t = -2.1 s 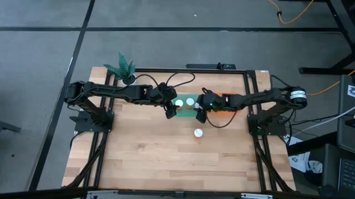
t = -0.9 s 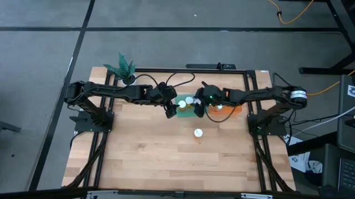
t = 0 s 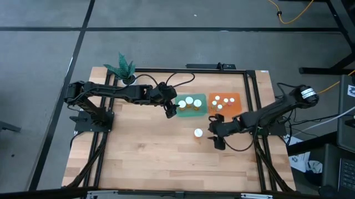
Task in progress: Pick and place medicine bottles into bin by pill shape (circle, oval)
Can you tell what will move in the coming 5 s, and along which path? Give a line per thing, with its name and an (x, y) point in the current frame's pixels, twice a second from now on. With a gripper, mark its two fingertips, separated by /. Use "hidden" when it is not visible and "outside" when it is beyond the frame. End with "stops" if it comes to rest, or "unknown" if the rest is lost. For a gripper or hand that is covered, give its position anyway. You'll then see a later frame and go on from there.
white-capped amber medicine bottle: (198, 134) (198, 134) (194, 134) (191, 129) (193, 117) (193, 107) (192, 107) (190, 109) stops
robot's left gripper: (174, 95)/(179, 105) (175, 95)/(179, 105) (175, 95)/(179, 105) (175, 95)/(179, 105) (173, 93)/(178, 103) (172, 93)/(177, 103) (172, 93)/(177, 103) (172, 93)/(177, 103) (172, 94)/(177, 104) (169, 97)/(173, 106) (182, 119)/(184, 129)
robot's right gripper: (208, 138)/(209, 130) (201, 139)/(201, 131) (192, 138)/(192, 129) (188, 137)/(188, 130) (188, 120)/(190, 113) (189, 109)/(191, 103) (188, 108)/(191, 102) (187, 110)/(192, 101) (185, 114)/(189, 103) (200, 120)/(201, 108) (214, 122)/(215, 110)

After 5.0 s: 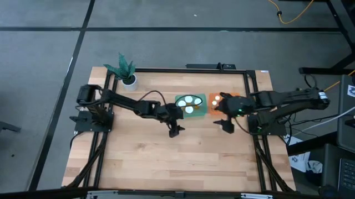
robot's left gripper: (182, 119)/(184, 129) (181, 115)/(184, 124) (184, 119)/(186, 128) (184, 96)/(187, 107) (184, 86)/(188, 97) (180, 94)/(181, 105) (179, 98)/(181, 108) (179, 101)/(180, 112) (179, 102)/(180, 112) (179, 95)/(181, 106) (162, 99)/(166, 110)
robot's right gripper: (213, 122)/(215, 110) (220, 125)/(219, 112) (219, 126)/(219, 113) (217, 128)/(217, 116) (217, 128)/(217, 116) (217, 128)/(217, 116) (217, 128)/(217, 116) (218, 128)/(218, 116) (218, 129)/(218, 116) (218, 129)/(217, 116) (220, 132)/(219, 120)

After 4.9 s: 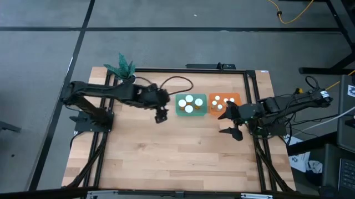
robot's left gripper: (165, 100)/(168, 111) (155, 107)/(158, 118) (155, 112)/(157, 122) (155, 110)/(157, 120) (156, 109)/(158, 119) (153, 107)/(155, 118) (147, 103)/(150, 113) (139, 100)/(143, 109) stops
robot's right gripper: (219, 131)/(218, 119) (220, 133)/(217, 121) (222, 134)/(218, 122) (227, 132)/(223, 119) stops

